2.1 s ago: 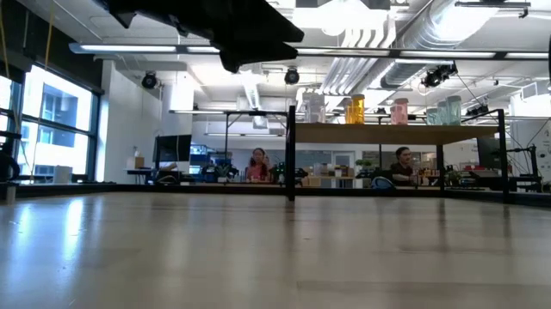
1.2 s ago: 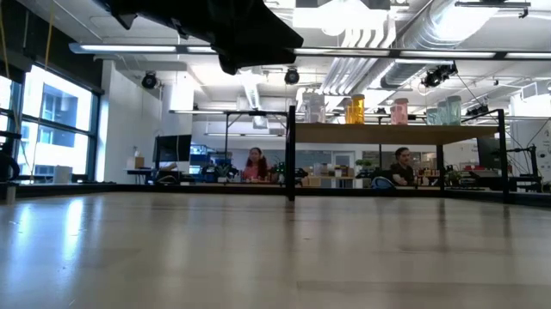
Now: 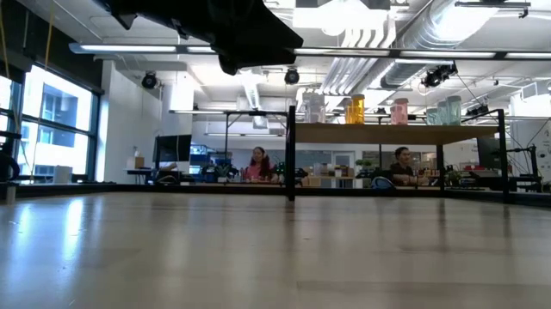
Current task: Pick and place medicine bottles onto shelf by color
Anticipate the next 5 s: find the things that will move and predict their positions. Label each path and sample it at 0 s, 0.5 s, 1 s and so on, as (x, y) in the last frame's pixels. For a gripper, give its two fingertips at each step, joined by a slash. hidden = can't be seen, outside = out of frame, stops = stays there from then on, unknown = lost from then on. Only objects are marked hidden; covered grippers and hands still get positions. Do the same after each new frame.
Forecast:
pink medicine bottle: hidden hidden hidden hidden (436, 57) (400, 24) (382, 19) (392, 48) (401, 77) (403, 88) (404, 99)
robot's left gripper: (296, 59)/(302, 45) (295, 59)/(302, 46) (295, 59)/(302, 46) (295, 59)/(302, 46) (295, 61)/(302, 48) (292, 69)/(298, 57) (290, 72)/(296, 61) stops
robot's right gripper: outside outside outside outside (526, 94)/(501, 101) outside/(405, 2) outside (432, 49)/(436, 50) (400, 72)/(405, 73) (396, 91)/(401, 92) (400, 96)/(406, 96)

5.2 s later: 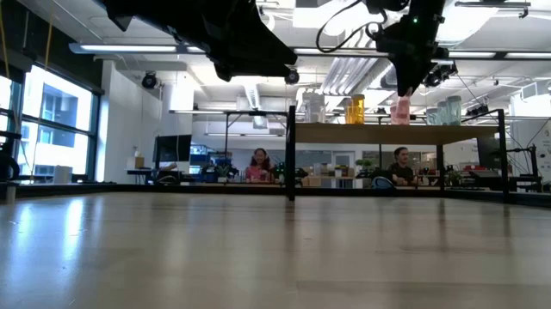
pink medicine bottle: (405, 103) (410, 100) (416, 97) (415, 102) (414, 106) (415, 107) (414, 108) (418, 115) (430, 117) (439, 171) (442, 198)
robot's right gripper: (402, 97)/(407, 96) (415, 78)/(420, 79) (413, 90)/(418, 91) (414, 101)/(419, 102) (411, 101)/(417, 101) (411, 101)/(417, 102) (411, 103)/(417, 103) (410, 103)/(418, 103) (411, 102)/(418, 103) (422, 90)/(424, 93) (437, 75)/(438, 79)

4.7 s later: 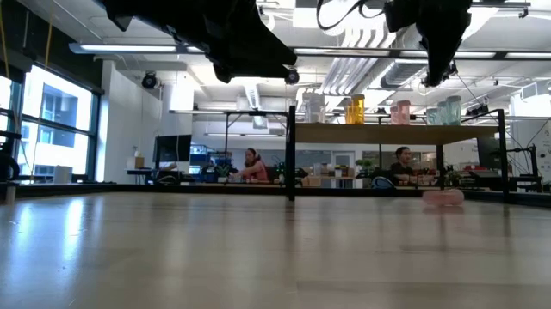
pink medicine bottle: (443, 197) (442, 198) (441, 198) (440, 198) (440, 198) (440, 198) (430, 188) (382, 148) (364, 108) (359, 90) (359, 83)
robot's left gripper: (289, 74)/(296, 63) (289, 74)/(296, 63) (292, 68)/(299, 55) (292, 68)/(299, 55) (292, 68)/(299, 55) (291, 69)/(298, 57) (289, 75)/(295, 65) (292, 73)/(289, 72) (306, 49)/(306, 76) (364, 44)/(361, 89) (376, 61)/(366, 106)
robot's right gripper: (434, 83)/(434, 86) (456, 103)/(455, 104) (456, 142)/(453, 139) (446, 179)/(434, 173) (427, 183)/(418, 177) (435, 209)/(424, 201) (423, 197)/(420, 196) (357, 135)/(357, 142) (338, 87)/(340, 98) (336, 84)/(337, 95) (337, 74)/(338, 86)

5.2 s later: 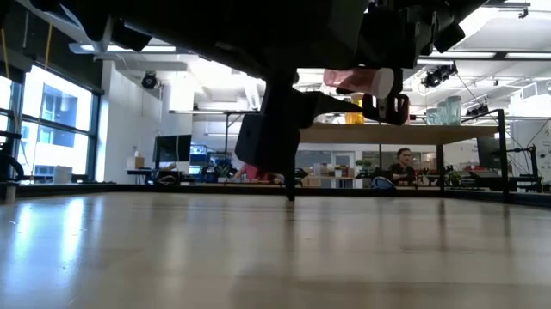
pink medicine bottle: (358, 80) (361, 79) (362, 78) (361, 78) (359, 76) (356, 72) (354, 71) (353, 82) (365, 112) (370, 118) (372, 117)
robot's left gripper: (374, 64)/(362, 108) (370, 74)/(364, 95) (369, 76)/(361, 98) (369, 76)/(359, 106) (370, 71)/(362, 98) (367, 75)/(362, 91) (364, 70)/(362, 86) (354, 85)/(359, 96) (367, 107)/(376, 111) (375, 110)/(384, 112) (374, 109)/(383, 111)
robot's right gripper: (339, 73)/(340, 85) (343, 70)/(344, 83) (344, 70)/(346, 83) (343, 70)/(345, 82) (342, 65)/(344, 78) (339, 64)/(341, 77) (328, 58)/(331, 88) outside/(344, 30) (385, 49)/(387, 66) (376, 88)/(383, 103) (373, 93)/(380, 107)

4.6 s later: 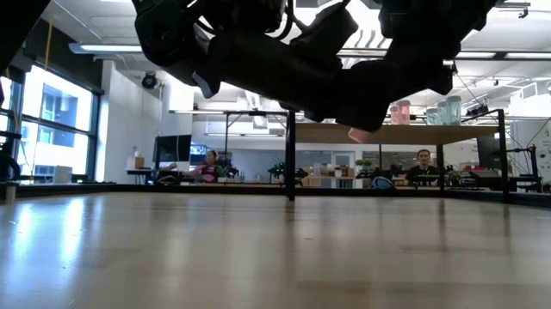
pink medicine bottle: (370, 118) (372, 117) (371, 117) (371, 117) (376, 117) (381, 99) (390, 68) (406, 62) (416, 72) (415, 96) (412, 107)
robot's left gripper: (374, 111)/(383, 113) (375, 109)/(384, 110) (374, 108)/(383, 110) (373, 108)/(385, 111) (360, 105)/(381, 115) (357, 105)/(379, 114) (403, 129)/(423, 123) (406, 130)/(425, 122) stops
robot's right gripper: (374, 86)/(381, 102) (373, 95)/(380, 109) (373, 99)/(379, 109) (373, 100)/(378, 108) (378, 106)/(382, 113) (388, 87)/(393, 95) (392, 59)/(396, 68) (408, 36)/(412, 43) (417, 67)/(424, 69) (412, 91)/(420, 93) (408, 104)/(415, 105)

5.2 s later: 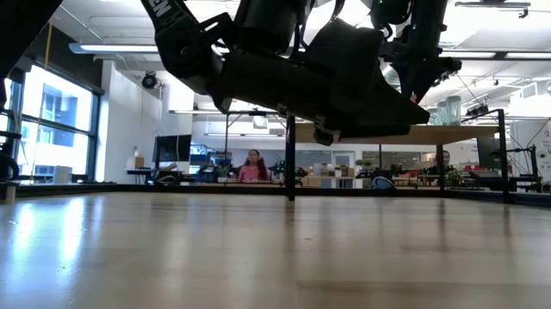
robot's left gripper: (410, 129)/(428, 120) (410, 129)/(428, 120) (410, 129)/(428, 120) (400, 134)/(416, 125) (369, 55)/(372, 32) (291, 63)/(286, 42) (222, 64)/(212, 44) (172, 50)/(156, 29) (158, 67)/(145, 50) (152, 84)/(139, 70) (150, 89)/(137, 76)
robot's right gripper: (407, 103)/(414, 105) (408, 104)/(418, 106) (405, 104)/(417, 106) (399, 75)/(410, 79) (428, 53)/(435, 60) (445, 26)/(441, 42) (447, 31)/(436, 48) (458, 34)/(446, 49) (465, 26)/(453, 42) (452, 64)/(441, 78) (448, 76)/(437, 89)

